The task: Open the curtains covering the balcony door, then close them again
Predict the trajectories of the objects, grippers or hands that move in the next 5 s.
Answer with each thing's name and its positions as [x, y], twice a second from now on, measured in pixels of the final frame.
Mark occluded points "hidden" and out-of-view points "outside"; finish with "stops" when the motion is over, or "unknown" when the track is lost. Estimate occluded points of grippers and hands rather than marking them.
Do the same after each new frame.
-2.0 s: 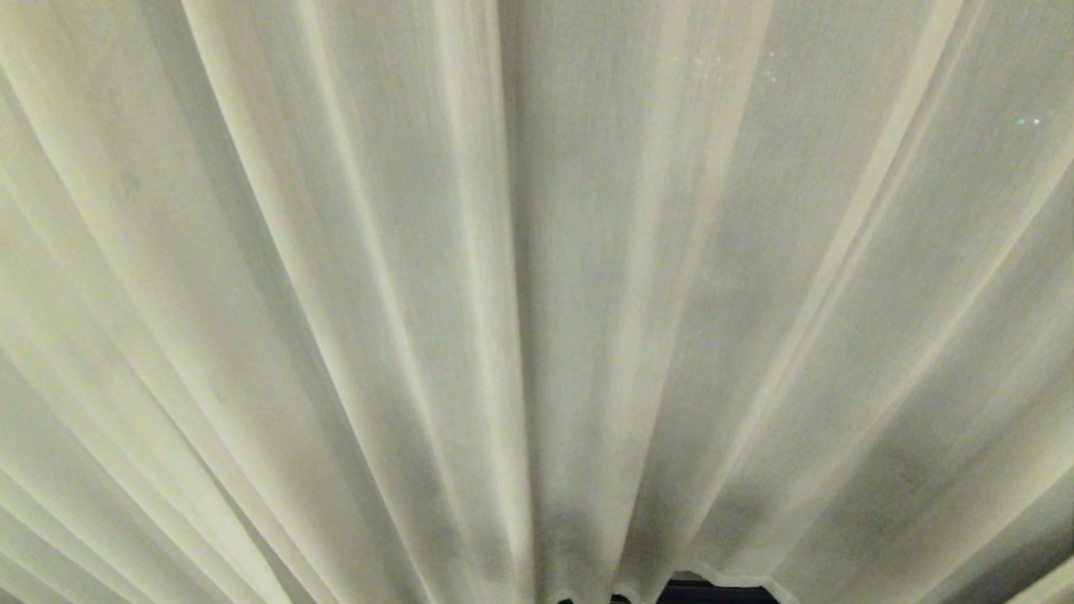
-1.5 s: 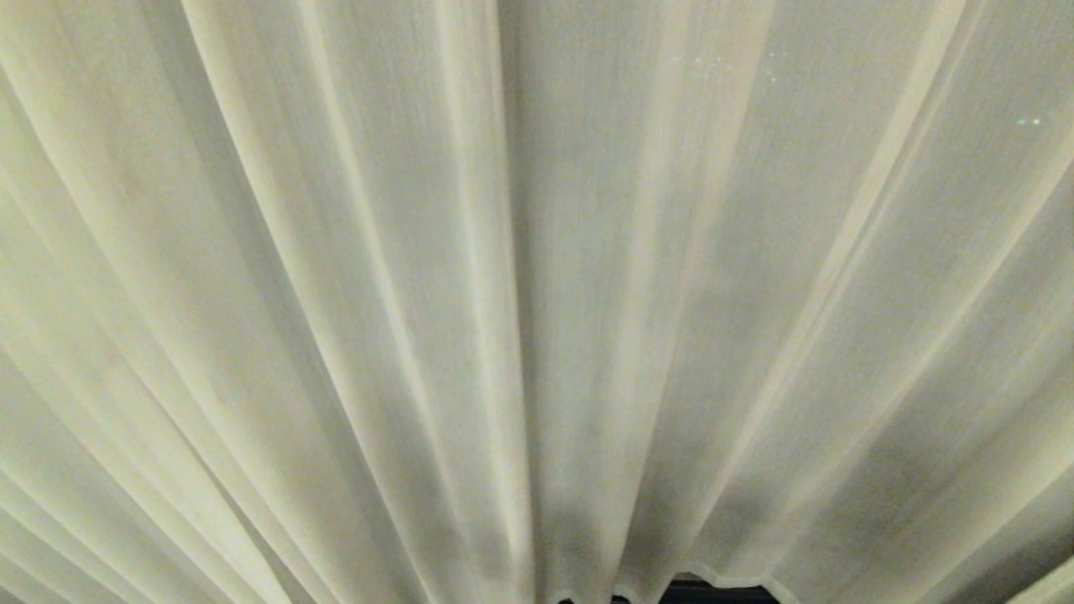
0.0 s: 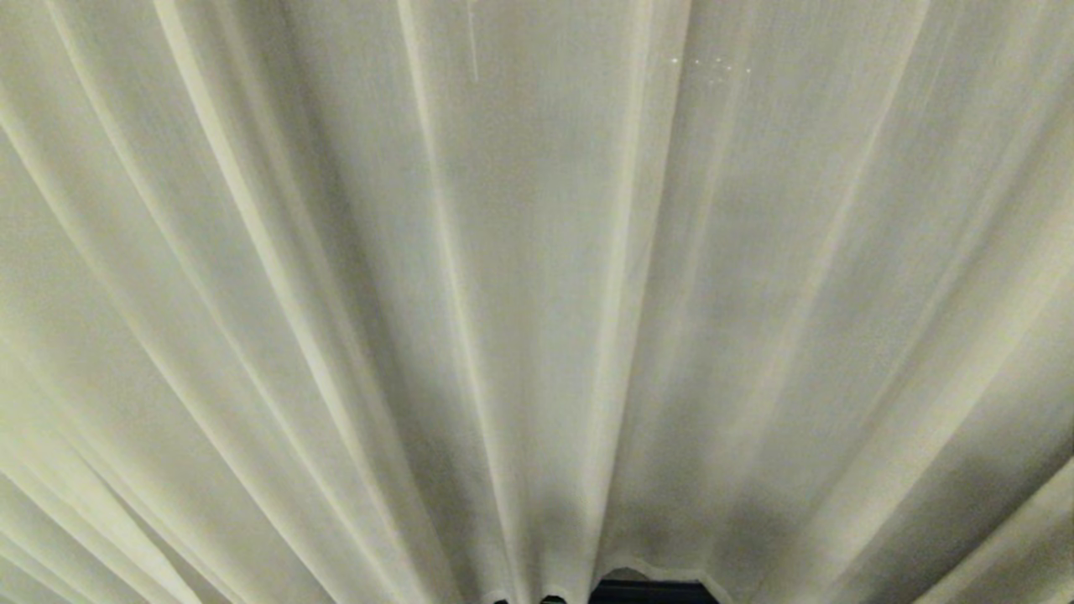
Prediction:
beige curtain panel: [1024, 554] [1008, 529] [1004, 524] stops

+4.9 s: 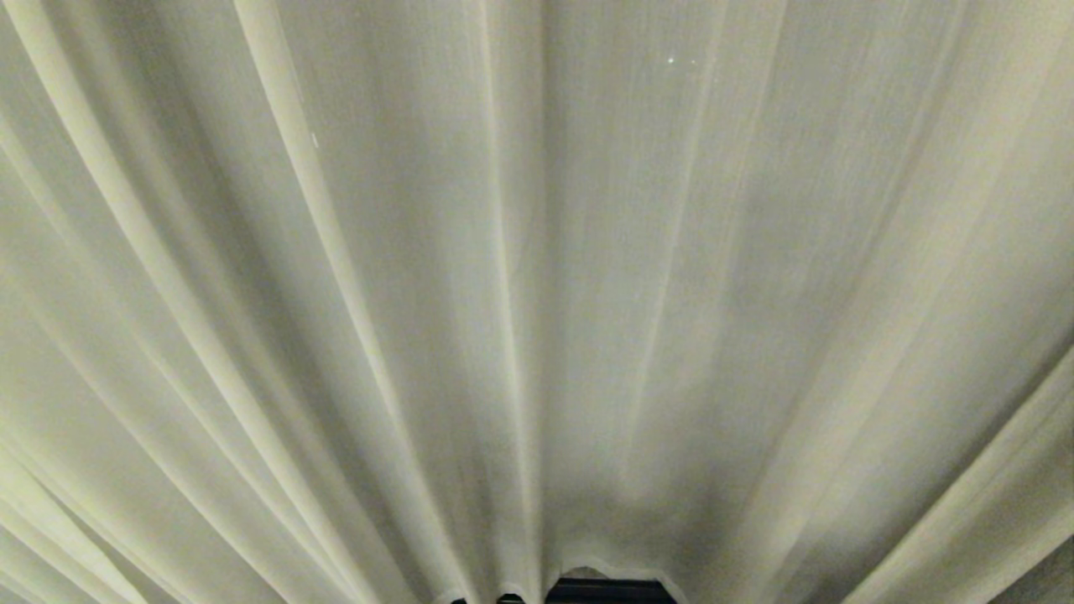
beige curtain panel: [1000, 518] [1000, 518] [997, 515] [988, 488] [975, 455] [942, 388] [926, 356] [907, 334] [882, 325] [865, 319] [849, 315]
robot's right gripper: outside outside outside outside outside outside [978, 97] [868, 61] [778, 38] [708, 45] [653, 50]

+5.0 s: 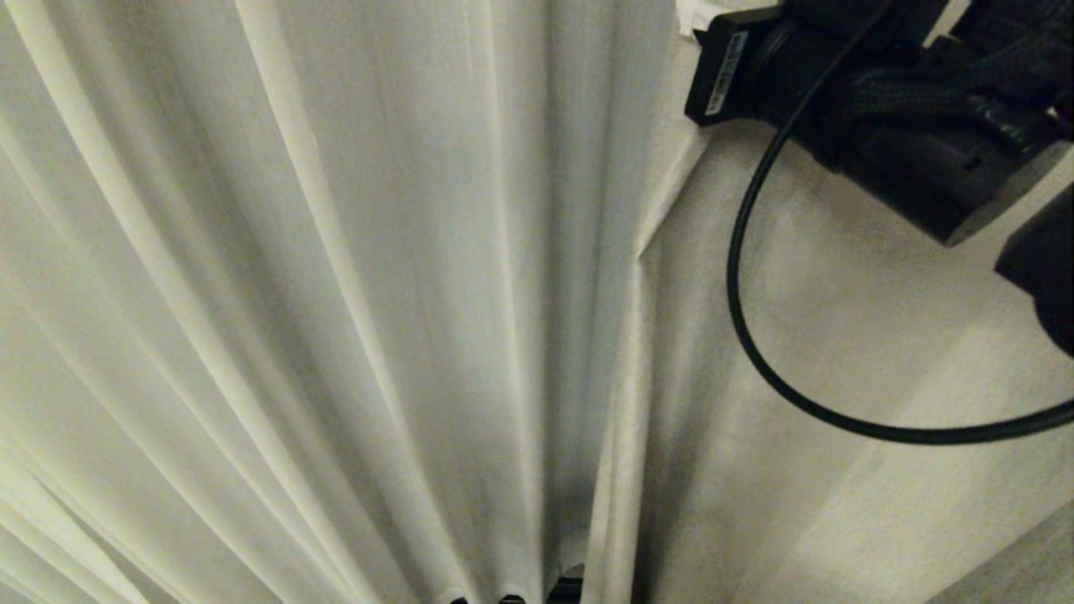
beige curtain panel: [849, 315] [839, 315] [842, 315] [875, 322] [910, 327] [890, 317] [820, 304] [736, 293] [693, 280] [651, 271] [609, 274]
robot's right gripper: [653, 50] [621, 62] [654, 64] [742, 21] [857, 115] [1017, 320] [1040, 365] [1064, 419] outside outside outside

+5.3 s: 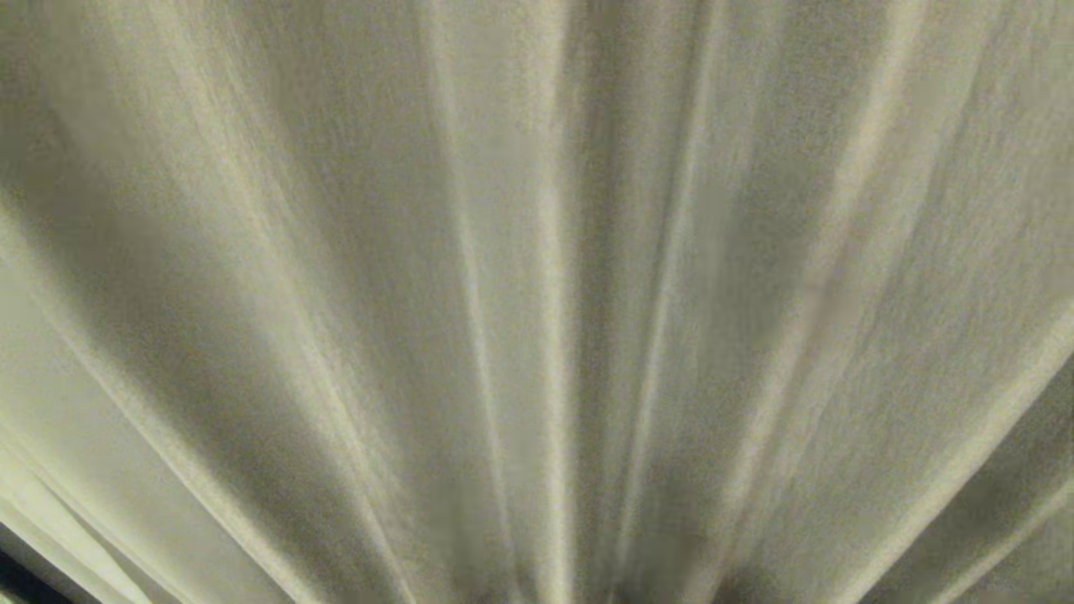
beige curtain panel: [581, 277] [566, 286] [552, 295] [559, 292] [566, 289] [594, 283] [636, 284] [680, 286] [723, 289] [757, 292] [774, 294]
beige curtain panel: hidden hidden [13, 589] [29, 573] [45, 557] [77, 510] [116, 449] [155, 384] [193, 327] [222, 317] [235, 312]

